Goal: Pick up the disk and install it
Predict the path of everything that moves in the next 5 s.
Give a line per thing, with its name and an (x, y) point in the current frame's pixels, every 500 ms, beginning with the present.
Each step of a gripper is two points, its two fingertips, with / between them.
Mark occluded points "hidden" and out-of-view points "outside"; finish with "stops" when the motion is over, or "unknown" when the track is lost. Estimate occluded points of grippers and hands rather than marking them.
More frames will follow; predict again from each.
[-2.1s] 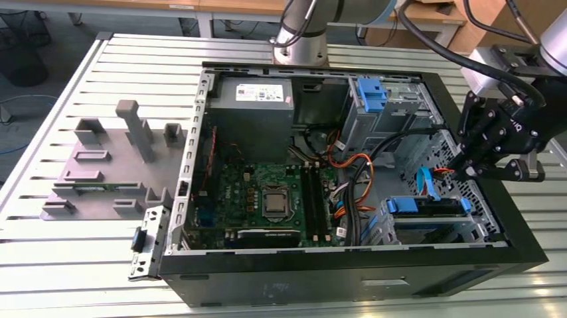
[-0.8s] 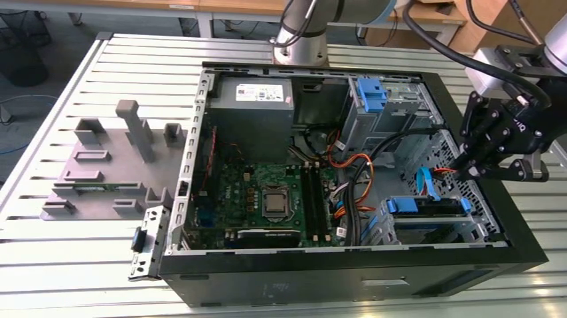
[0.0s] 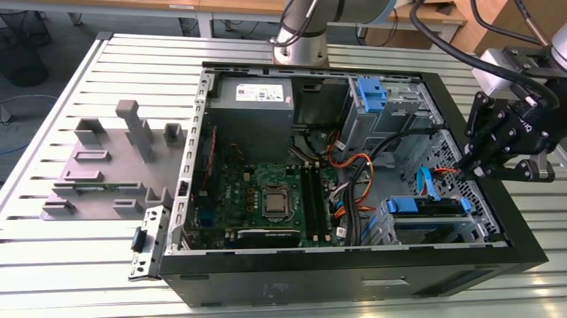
black SATA power connector with orange wires: (461, 174) (459, 176) (457, 178) (455, 180) (453, 182) (454, 185) (454, 185) (454, 185) (454, 185) (452, 187) (451, 189)
black robot gripper: (455, 169)/(461, 178) (454, 171)/(459, 181) (452, 173)/(457, 183) (450, 176)/(456, 185) (449, 178)/(454, 187) (449, 180)/(455, 189) (449, 180)/(455, 189) (449, 180)/(455, 189) (449, 180)/(455, 189) (448, 182)/(454, 191) (447, 185)/(453, 193)

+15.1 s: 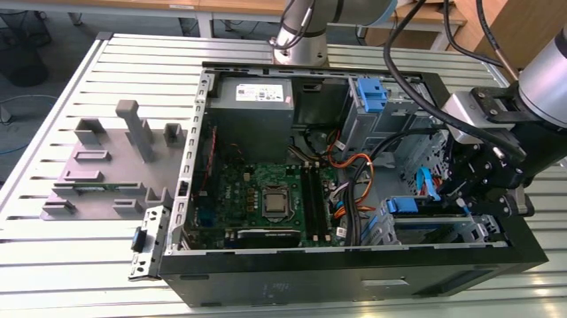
black robot gripper: (439, 191)/(447, 206) (441, 188)/(449, 204) (442, 186)/(450, 202) (444, 183)/(452, 200) (445, 181)/(453, 198) (444, 181)/(452, 198) (444, 181)/(451, 199) (444, 181)/(451, 199) (444, 180)/(452, 198) (447, 177)/(456, 193) (450, 173)/(458, 189)

